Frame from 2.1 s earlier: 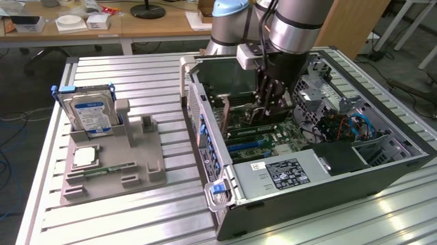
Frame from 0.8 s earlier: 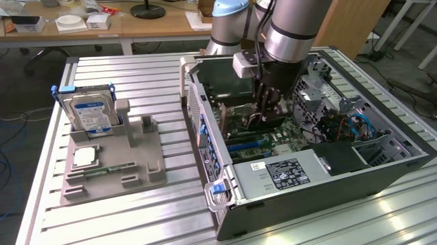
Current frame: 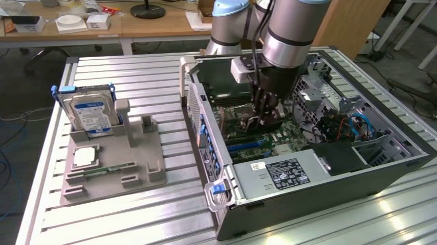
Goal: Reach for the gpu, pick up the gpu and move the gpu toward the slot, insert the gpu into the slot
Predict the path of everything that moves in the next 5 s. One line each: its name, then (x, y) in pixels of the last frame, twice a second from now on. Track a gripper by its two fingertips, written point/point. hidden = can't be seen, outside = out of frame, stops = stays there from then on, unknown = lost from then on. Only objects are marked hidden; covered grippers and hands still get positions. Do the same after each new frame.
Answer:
graphics card: (253, 124) (252, 126) (252, 127) (251, 129) (251, 131) (250, 132) stops
gripper: (256, 122)/(259, 127) (256, 124)/(258, 129) (255, 125)/(258, 131) (254, 127)/(257, 133) (253, 129)/(256, 134) (252, 131)/(254, 136) (250, 131)/(253, 136) stops

